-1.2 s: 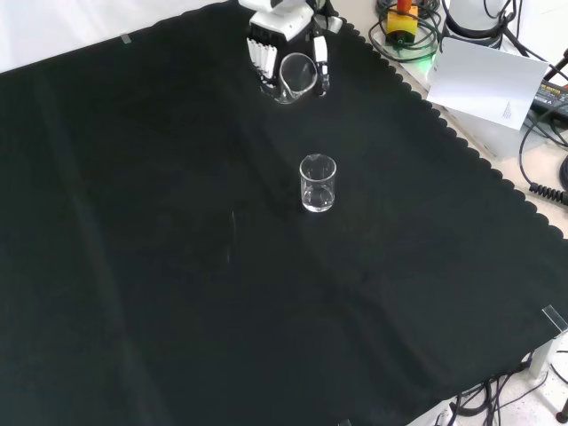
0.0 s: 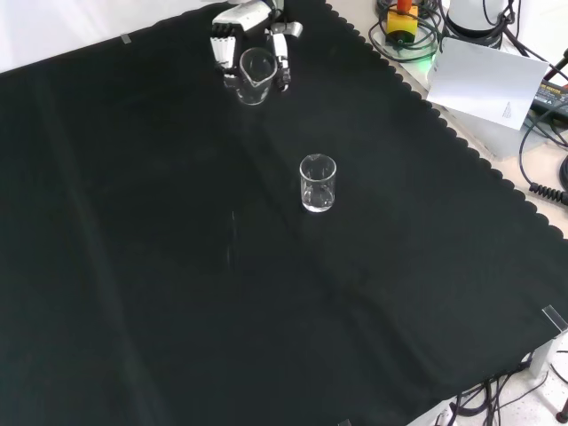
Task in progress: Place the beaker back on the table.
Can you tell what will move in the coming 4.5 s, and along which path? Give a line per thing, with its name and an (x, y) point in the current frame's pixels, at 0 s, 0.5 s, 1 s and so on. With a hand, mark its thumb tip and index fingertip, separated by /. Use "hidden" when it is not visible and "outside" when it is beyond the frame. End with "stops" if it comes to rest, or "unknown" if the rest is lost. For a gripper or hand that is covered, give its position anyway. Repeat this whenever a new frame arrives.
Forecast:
clear glass beaker: (256, 76) (239, 112) (236, 133) (235, 147) (234, 156) (233, 162) (233, 166) (231, 172) (230, 177) (231, 177)
five-fingered robot hand: (283, 89)/(237, 84) (267, 120)/(221, 120) (264, 139)/(218, 143) (263, 152)/(218, 158) (262, 160)/(218, 167) (261, 166)/(218, 172) (261, 170)/(218, 178) (258, 174)/(215, 183) (254, 174)/(211, 185) (258, 165)/(208, 180)

